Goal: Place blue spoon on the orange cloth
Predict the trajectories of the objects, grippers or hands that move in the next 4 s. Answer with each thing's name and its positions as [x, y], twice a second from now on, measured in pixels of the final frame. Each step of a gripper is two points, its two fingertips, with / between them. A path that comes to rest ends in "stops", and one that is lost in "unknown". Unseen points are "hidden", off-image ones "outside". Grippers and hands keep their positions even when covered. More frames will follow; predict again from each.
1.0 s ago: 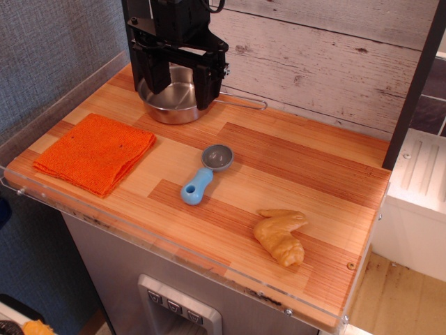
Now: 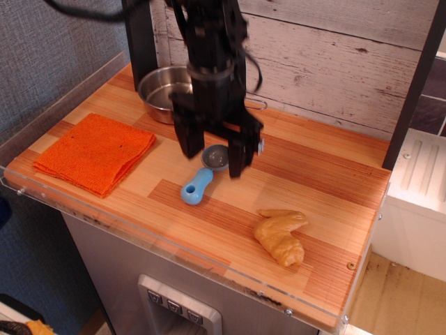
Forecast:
blue-handled spoon: [208, 173] [209, 176] [212, 177] [151, 150] [90, 124] [85, 126] [79, 129] [69, 151] [67, 155]
black robot gripper: [193, 156]/[236, 175] [184, 182]/[225, 204] [191, 189]/[222, 208] [132, 163]/[157, 177] [73, 136]/[93, 145] [65, 140]/[84, 149] [57, 144]/[76, 154] [55, 139]/[89, 153] [86, 126]/[129, 142]

